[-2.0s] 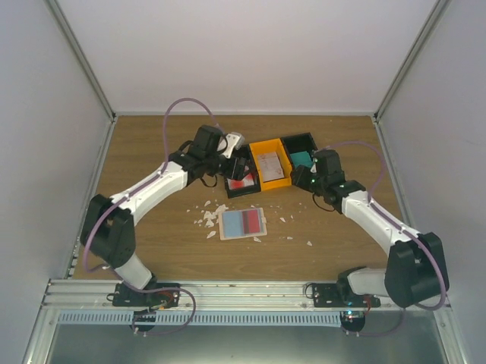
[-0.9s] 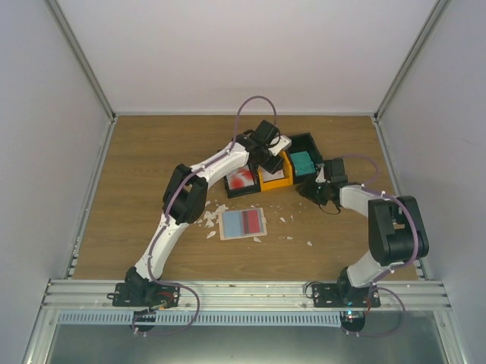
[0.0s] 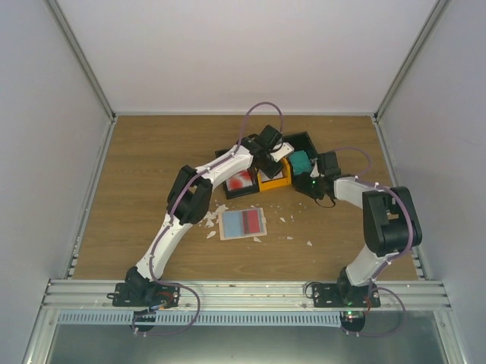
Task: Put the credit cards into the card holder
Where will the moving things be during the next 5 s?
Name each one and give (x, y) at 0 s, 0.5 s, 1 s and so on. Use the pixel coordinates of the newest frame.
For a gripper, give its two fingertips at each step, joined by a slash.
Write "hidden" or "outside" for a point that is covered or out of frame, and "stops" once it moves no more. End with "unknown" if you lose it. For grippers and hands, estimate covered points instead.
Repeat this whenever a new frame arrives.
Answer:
robot's left gripper: (276, 169)/(280, 173) (276, 170)/(280, 174) (279, 177)/(282, 180) (278, 177)/(284, 183) (273, 173)/(282, 182) (274, 177)/(282, 186) (275, 180)/(281, 186) (276, 178)/(279, 182) (274, 177)/(279, 183) (272, 179)/(273, 179) (267, 162)/(267, 163)
robot's right gripper: (294, 185)/(301, 188) (292, 186)/(300, 189) (292, 185)/(299, 188) (291, 185)/(299, 188) (290, 184)/(298, 187) (290, 184)/(297, 187) (290, 184)/(297, 187) (289, 184)/(297, 187) (289, 184)/(297, 187) (289, 184)/(296, 187) (287, 171)/(297, 175)

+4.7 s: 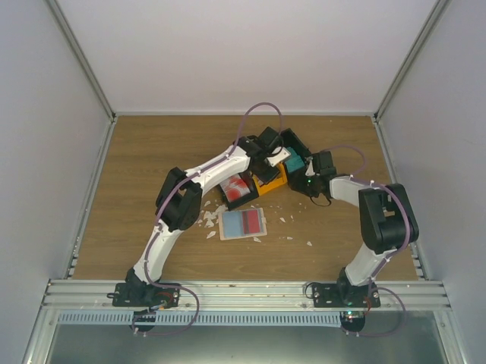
white card with black stripe: (264, 170) (261, 161) (258, 152) (257, 146) (258, 143) (259, 144) (259, 145) (260, 146) stops
robot's left gripper: (270, 175)/(270, 176) (258, 146)/(259, 147) (255, 142)/(255, 142) (252, 143)/(254, 142) (248, 145)/(250, 143) (243, 146)/(246, 144) (243, 148)/(246, 147) (247, 153)/(247, 153) stops
robot's right gripper: (289, 183)/(296, 186) (278, 158)/(290, 161) (260, 146)/(265, 147) (256, 146)/(256, 146) (258, 143)/(258, 143) (258, 145)/(258, 145) (258, 146)/(258, 146) stops

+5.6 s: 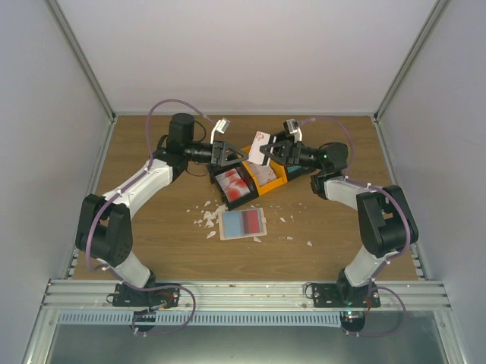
joined black and orange card bins: (260, 168) (260, 168) (260, 168) (260, 168) (260, 168) (260, 168) (260, 168) (260, 168) (259, 166) (258, 160) (257, 156)
white card with black stripe: (262, 149) (261, 148) (260, 147) (251, 146) (240, 145) (228, 153) (220, 162) (215, 173) (214, 188) (213, 191) (219, 187)
white card with black stripe: (262, 149) (262, 148) (260, 147) (262, 150) (264, 156) (264, 162) (263, 168) (262, 173) (261, 170) (257, 165) (255, 163)
robot's left gripper: (246, 158)/(247, 157) (249, 158)/(250, 157) (252, 159)/(252, 159) (247, 156)/(247, 156) (237, 154)/(237, 154) (223, 163)/(223, 163) (217, 172)/(217, 172) (211, 181)/(212, 181) (209, 203)/(210, 203) (210, 205)/(210, 205) (216, 198)/(217, 198)
robot's right gripper: (260, 149)/(260, 149) (261, 149)/(261, 149) (258, 148)/(258, 148) (260, 150)/(260, 151) (263, 156)/(263, 157) (260, 161)/(261, 161) (261, 167)/(269, 169) (264, 178)/(274, 179) (253, 201)/(261, 201) (242, 184)/(252, 184) (244, 189)/(254, 189)

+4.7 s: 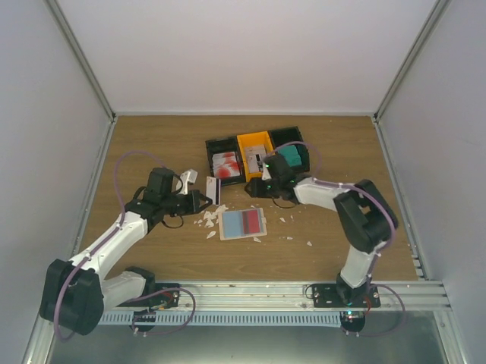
white card with black stripe: (213, 190) (225, 185) (228, 193) (233, 196) (244, 207) (245, 217) (248, 219) (245, 222) (239, 223) (234, 223) (235, 223)
robot's left gripper: (211, 202)/(211, 201) (221, 197)/(222, 197) (224, 205)/(224, 205) (218, 209)/(227, 206) (207, 213)/(224, 209) (212, 226)/(222, 222) (215, 229)/(221, 226) (218, 232)/(222, 230) stops
robot's right gripper: (245, 188)/(255, 189) (241, 191)/(247, 192) (235, 188)/(235, 188) (238, 189)/(238, 189) (249, 204)/(249, 204) (249, 211)/(249, 211) (253, 213)/(253, 213) (249, 216)/(249, 216) (244, 218)/(244, 218) (238, 218)/(238, 218) (238, 211)/(244, 213)

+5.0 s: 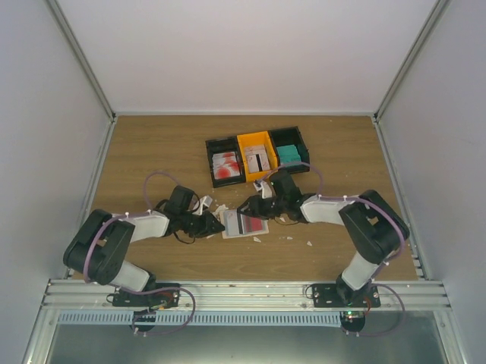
beige folding card holder: (245, 223) (245, 223) (244, 223) (242, 221) (247, 222) (247, 223) (246, 223) (243, 222) (242, 220) (243, 207) (244, 195)
robot's left gripper: (220, 230)/(224, 228) (215, 227)/(225, 223) (221, 229)/(231, 223) (228, 226)/(236, 222) (244, 223)/(250, 221) (243, 225)/(246, 224) (242, 225)/(246, 224) (228, 225)/(239, 222) (236, 223)/(239, 222) (239, 207)/(240, 207) (239, 196)/(239, 196)
robot's right gripper: (238, 211)/(244, 212) (253, 208)/(265, 209) (259, 215)/(268, 215) (253, 215)/(261, 216) (250, 216)/(258, 217) (257, 213)/(267, 214) (252, 220)/(257, 220) (250, 219)/(253, 219) (248, 219)/(253, 219) (257, 206)/(266, 203) (256, 205)/(264, 195)

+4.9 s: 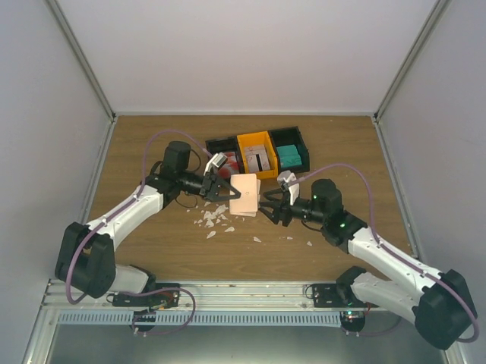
beige folding card holder: (244, 195) (243, 194) (245, 205) (250, 220) (251, 227) stops
robot's left gripper: (239, 196)/(239, 195) (238, 196)/(238, 196) (238, 209)/(239, 208) (248, 226)/(249, 226) stops
robot's right gripper: (256, 205)/(264, 195) (258, 194)/(268, 186) (277, 186)/(291, 186) (270, 213)/(279, 214) (265, 225)/(272, 226) (262, 221)/(271, 222) (269, 224)/(269, 224) (265, 222)/(265, 222) (258, 224)/(258, 224) stops

